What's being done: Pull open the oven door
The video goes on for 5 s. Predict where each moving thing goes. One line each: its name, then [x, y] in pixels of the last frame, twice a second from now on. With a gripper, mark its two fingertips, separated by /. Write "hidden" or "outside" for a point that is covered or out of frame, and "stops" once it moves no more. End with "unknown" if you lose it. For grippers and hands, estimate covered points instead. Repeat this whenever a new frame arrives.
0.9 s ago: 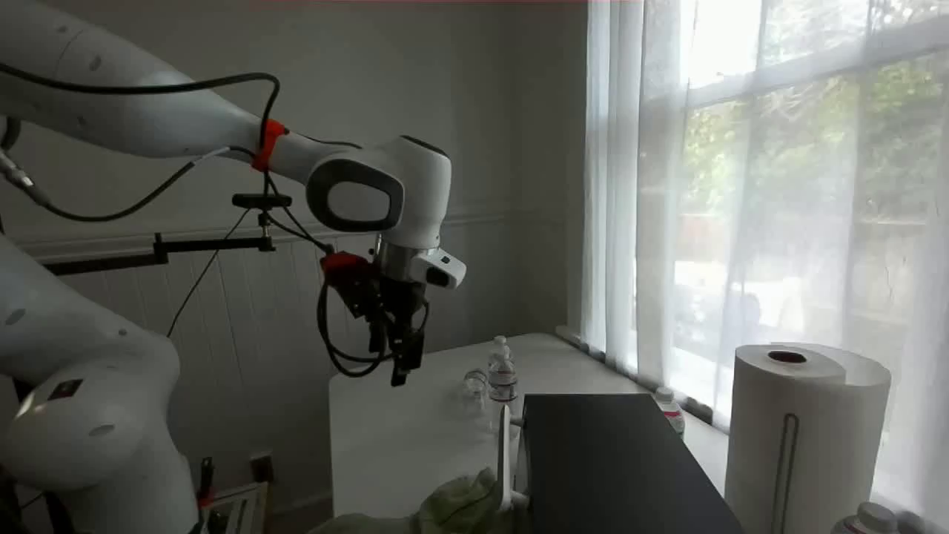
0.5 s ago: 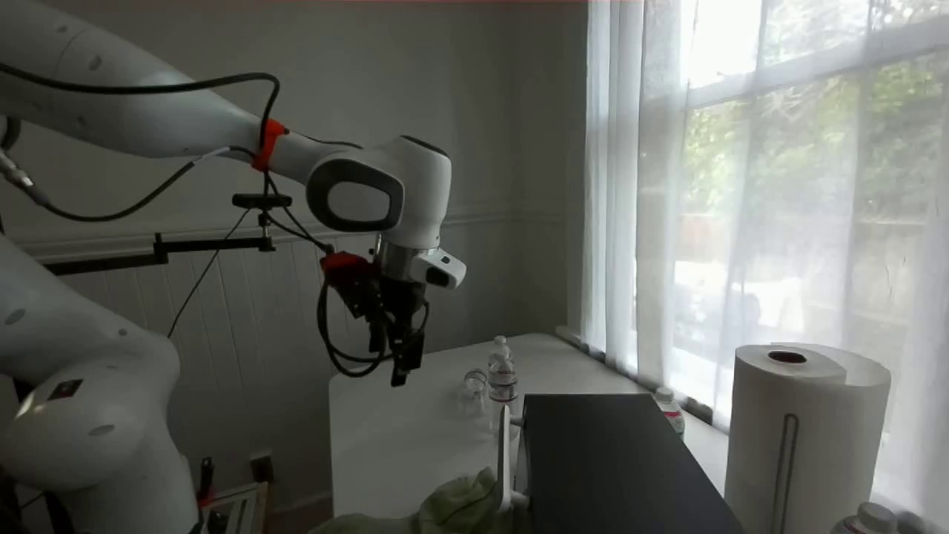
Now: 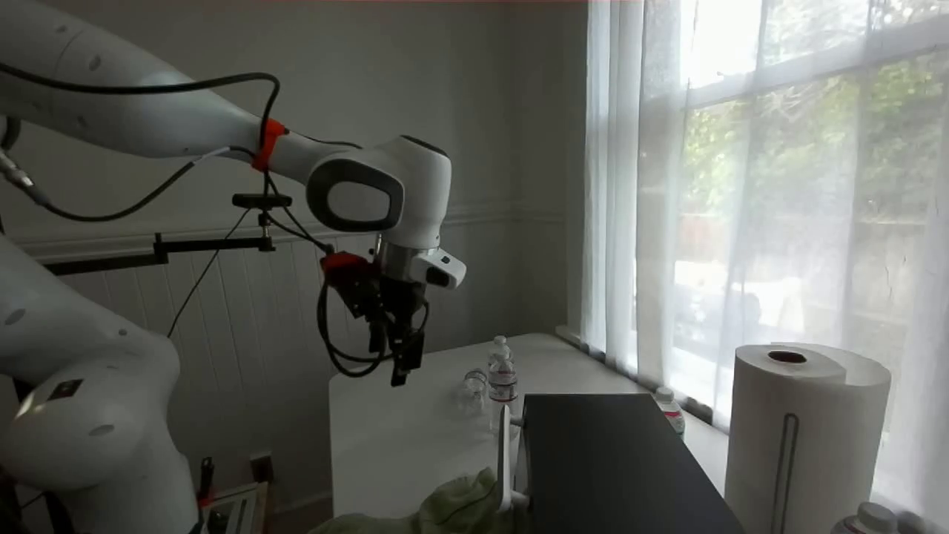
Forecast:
glass oven door with handle: [519, 484] [519, 484] [519, 484] [519, 484] [519, 484] [517, 484] [506, 488] [495, 492] [482, 499] [468, 510] [458, 519]
gripper: [398, 385]/[377, 354] [402, 387]/[384, 354] [436, 385]/[425, 357] [485, 395]/[481, 385] [510, 417]/[510, 416] [514, 436]/[514, 435] [500, 439]/[500, 439] [474, 448]/[474, 448] [449, 467]/[449, 466] [419, 486]/[419, 485] [393, 488]/[393, 488]

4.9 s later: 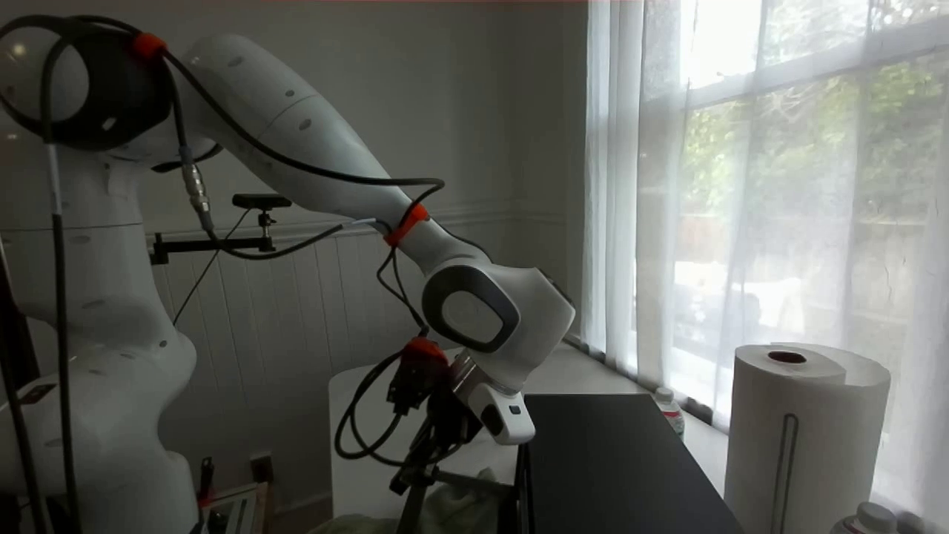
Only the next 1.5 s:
gripper: [397, 492]/[397, 491] [414, 463]/[415, 461] [449, 416]/[450, 393] [478, 371]/[469, 335]

